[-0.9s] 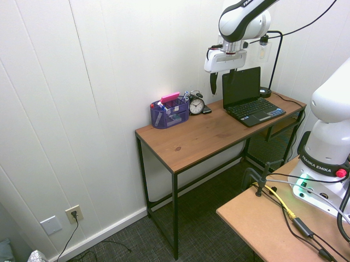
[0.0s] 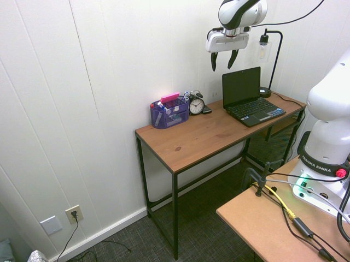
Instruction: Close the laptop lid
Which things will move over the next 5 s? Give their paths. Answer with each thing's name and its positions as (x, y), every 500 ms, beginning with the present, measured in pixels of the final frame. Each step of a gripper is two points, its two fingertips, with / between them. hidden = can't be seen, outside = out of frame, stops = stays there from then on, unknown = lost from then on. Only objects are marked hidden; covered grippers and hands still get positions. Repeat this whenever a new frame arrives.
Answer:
black laptop: (250, 98) (250, 98) (250, 98) (250, 98) (250, 98) (250, 98) (250, 98) (251, 99) (253, 101) (255, 106) (256, 110)
robot gripper: (214, 71)/(229, 69) (224, 60)/(238, 59) (225, 64)/(239, 63) (228, 70)/(242, 69) (232, 76)/(245, 75) (235, 78)/(243, 77) (239, 79)/(241, 78) (244, 81)/(245, 80) (249, 86)/(251, 85) (256, 93)/(257, 92) (261, 101)/(263, 100)

